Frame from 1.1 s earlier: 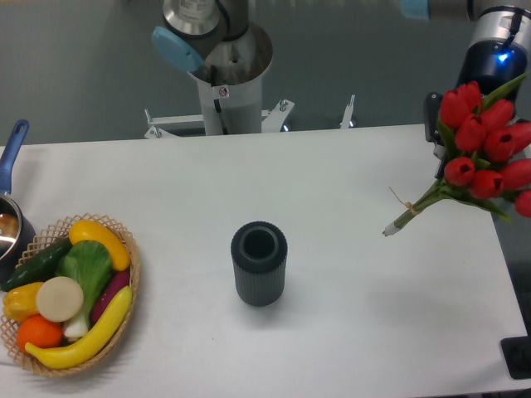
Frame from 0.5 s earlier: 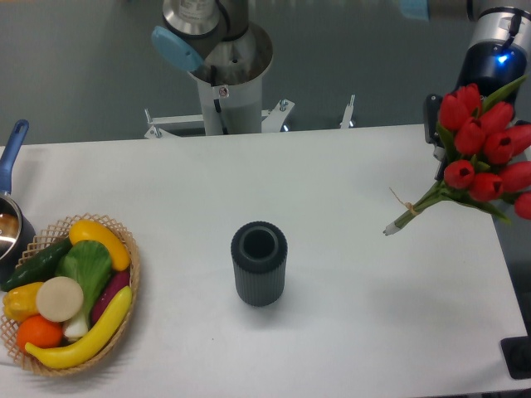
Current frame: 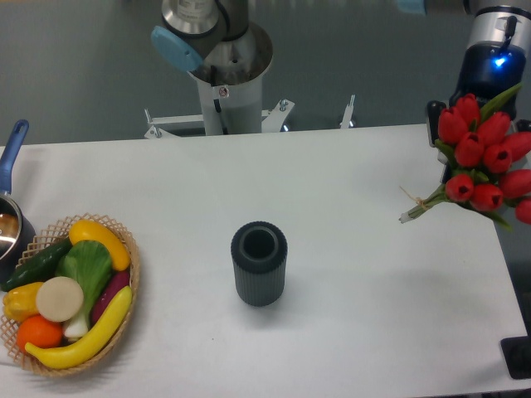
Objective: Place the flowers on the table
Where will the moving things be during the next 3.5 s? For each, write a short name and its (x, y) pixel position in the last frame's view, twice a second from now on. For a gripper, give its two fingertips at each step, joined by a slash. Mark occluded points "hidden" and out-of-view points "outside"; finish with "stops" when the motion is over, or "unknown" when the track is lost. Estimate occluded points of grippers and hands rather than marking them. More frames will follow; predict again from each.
red tulip bouquet: (480, 163) (467, 191) (441, 225) (410, 260) (388, 287) (378, 299) stops
gripper: (476, 187)/(444, 180) (471, 204)/(440, 199) (453, 222)/(424, 217) (426, 251)/(402, 242) (402, 286)/(382, 274) (406, 294)/(370, 272) (436, 288)/(389, 265) (468, 250)/(419, 225)

